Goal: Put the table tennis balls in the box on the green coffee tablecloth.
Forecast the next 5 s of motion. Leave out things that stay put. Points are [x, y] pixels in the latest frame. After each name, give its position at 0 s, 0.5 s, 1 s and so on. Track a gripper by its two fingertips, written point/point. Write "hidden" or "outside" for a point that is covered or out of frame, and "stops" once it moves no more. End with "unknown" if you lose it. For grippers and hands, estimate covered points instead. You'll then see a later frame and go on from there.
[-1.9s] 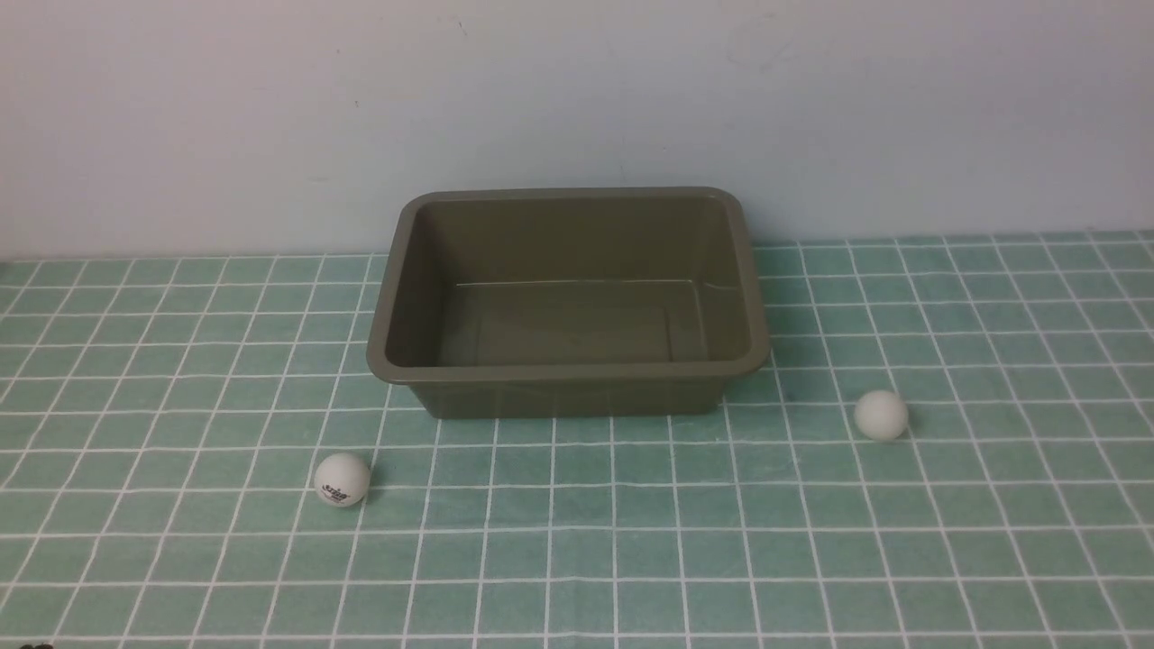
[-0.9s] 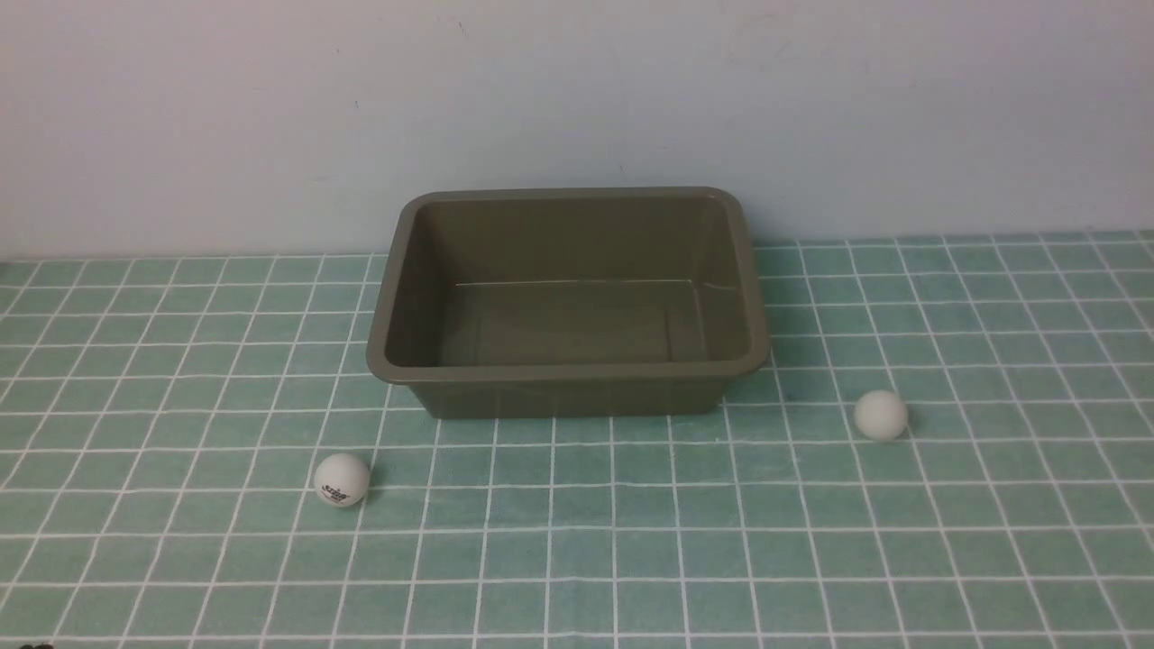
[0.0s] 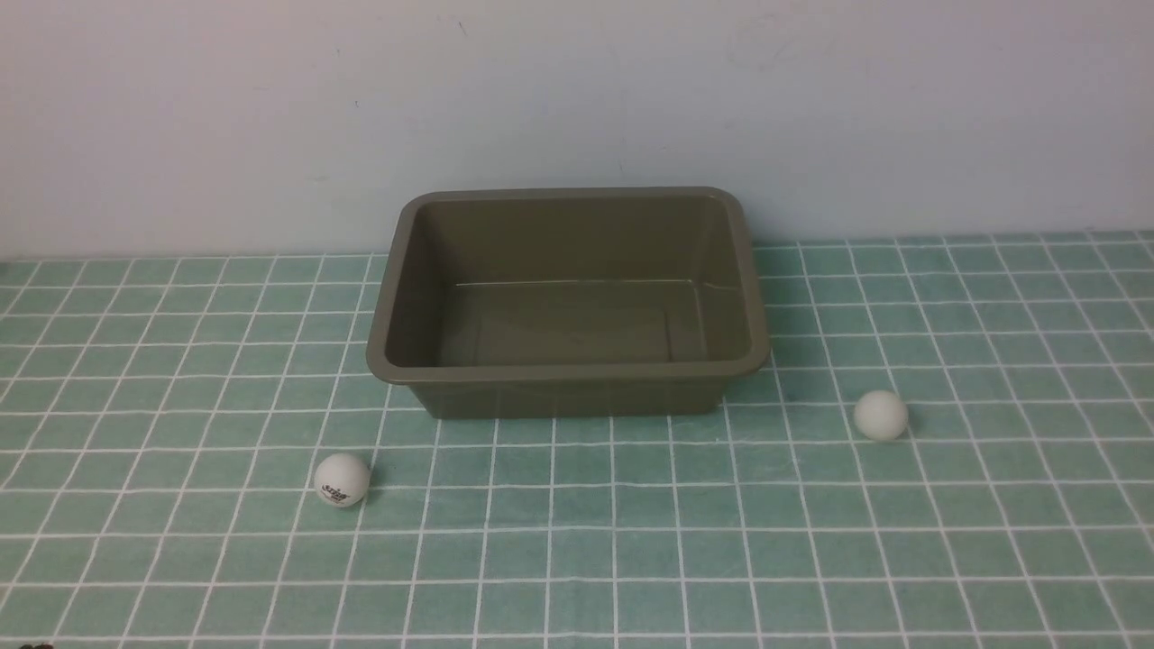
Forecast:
plain white table tennis ball: [882, 415] [882, 415] [882, 415] [882, 415] [882, 415] [882, 415] [882, 415] [887, 413] [892, 348] [802, 215] [684, 264]
robot's right gripper: outside [1032, 277]/[1085, 278] [885, 255]/[930, 246] [877, 288]/[923, 274] [867, 325]/[913, 311] [848, 356]/[905, 340] [843, 399]/[899, 383] [853, 416]/[907, 404] [870, 390]/[913, 378] [747, 193]/[791, 188] [639, 295]/[679, 284]

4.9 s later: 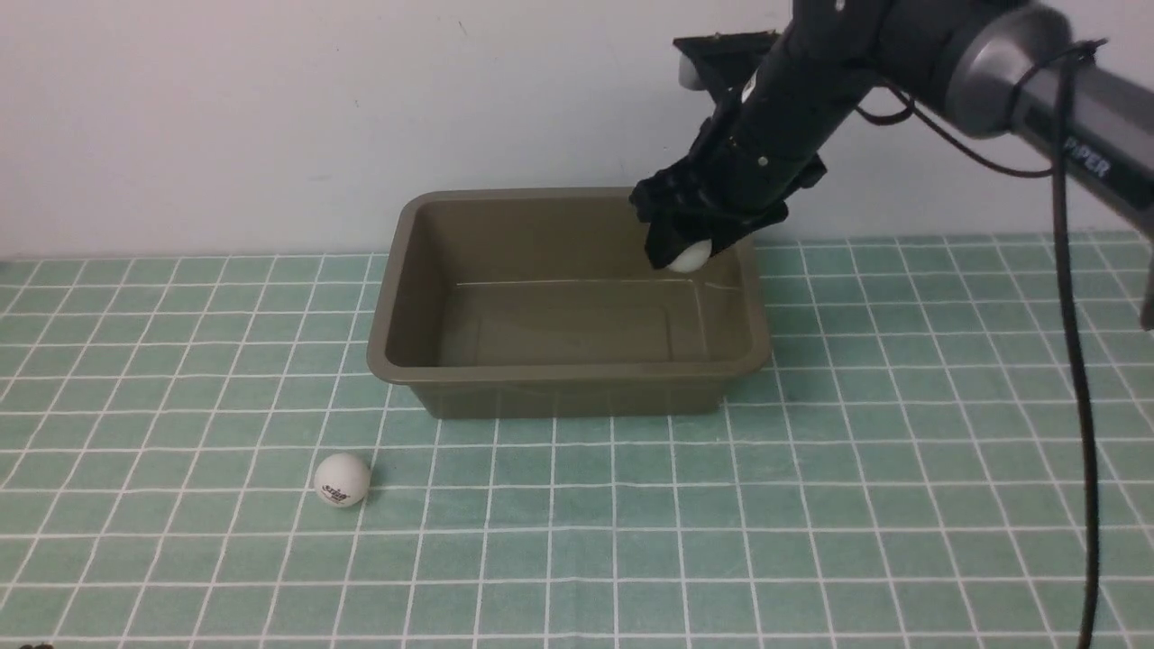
plain white table tennis ball: [687, 251] [671, 319] [661, 317] [653, 315] [622, 369] [575, 378] [528, 380] [509, 382] [508, 381] [518, 378] [532, 377]
robot's right gripper: [643, 272]/[684, 262] [630, 323]/[670, 313] [622, 319]/[662, 310] [615, 320]/[657, 310] [595, 270]/[643, 260] [665, 54]/[697, 50] outside outside outside outside outside

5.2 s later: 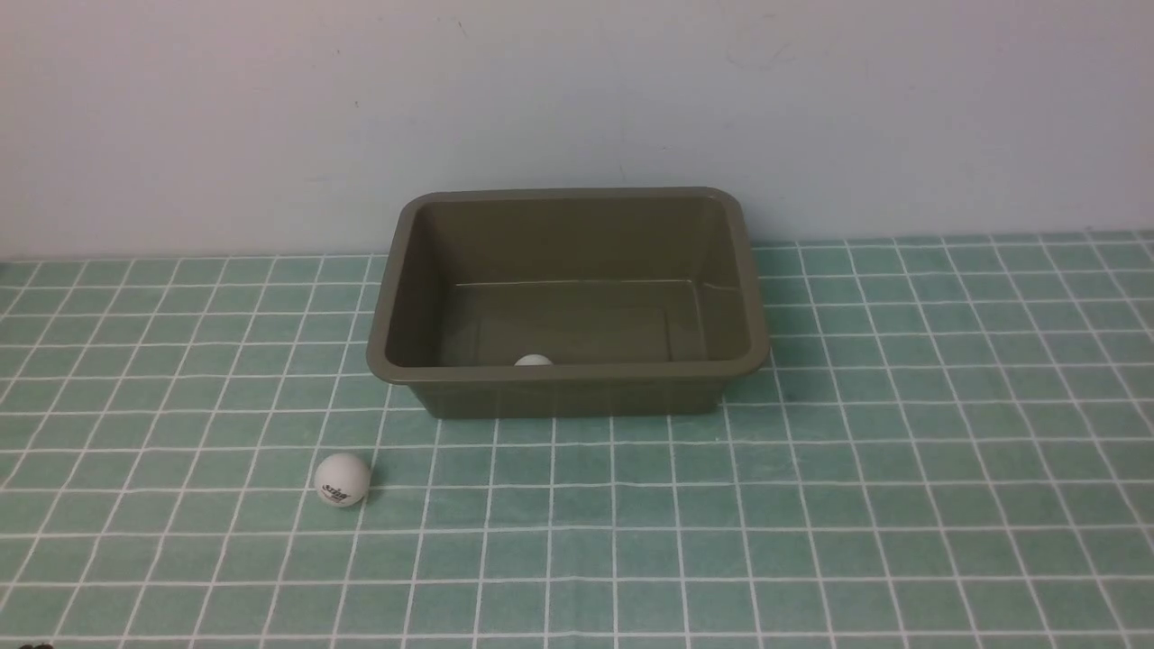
robot's left gripper: outside outside outside outside [48, 625]/[48, 625] outside outside outside outside [154, 445]/[157, 445] [234, 436]/[271, 444]

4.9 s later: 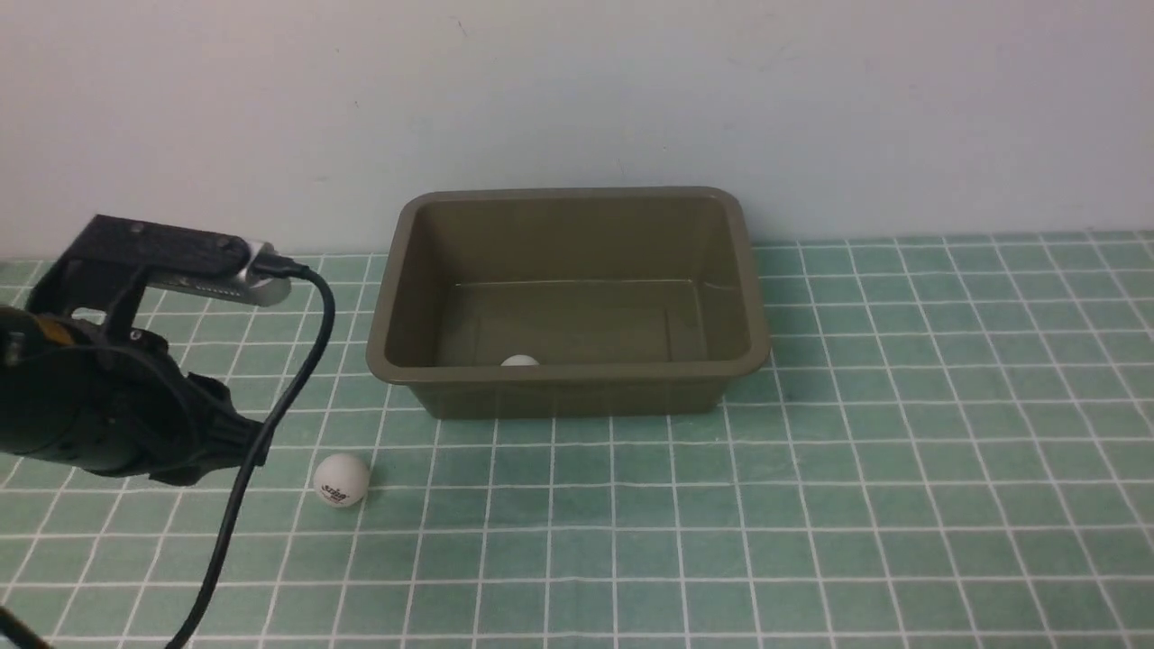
white table tennis ball with logo: [343, 480] [343, 480] [343, 480] [342, 479] [339, 478] [323, 396] [377, 226] [480, 256] [496, 319] [502, 321] [517, 316]
robot's left gripper: [221, 439]/[250, 445] [266, 407]/[314, 419] [306, 435]/[362, 448] [329, 469]/[382, 481] [338, 473]/[376, 481] [320, 454]/[357, 466] [376, 216]/[415, 223] [477, 231]/[513, 244] [496, 312]/[531, 327] [509, 261]/[549, 280] [480, 132]/[481, 133]

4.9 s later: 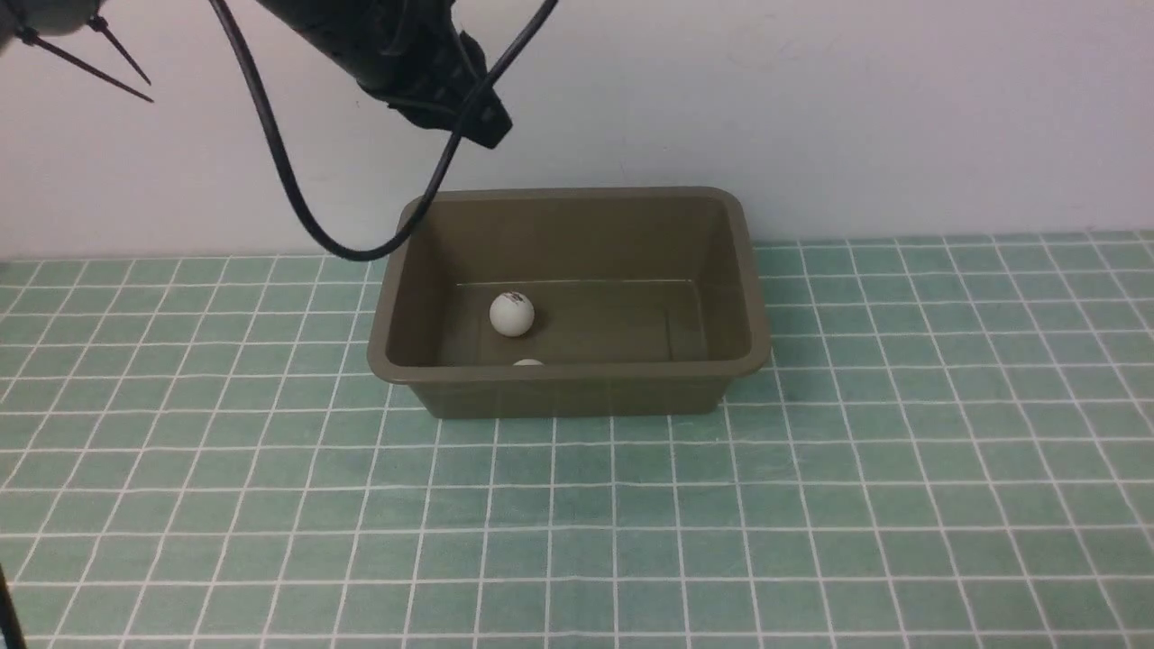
white table tennis ball with logo: [512, 314] [536, 324] [568, 346] [600, 364] [596, 356] [592, 348] [586, 346] [576, 355] stops
robot's left gripper: [506, 128]/[513, 133] [387, 83]/[387, 83] [228, 164]/[228, 164] [126, 320]/[126, 320] [64, 570]/[64, 570] [83, 635]/[83, 635] outside stops

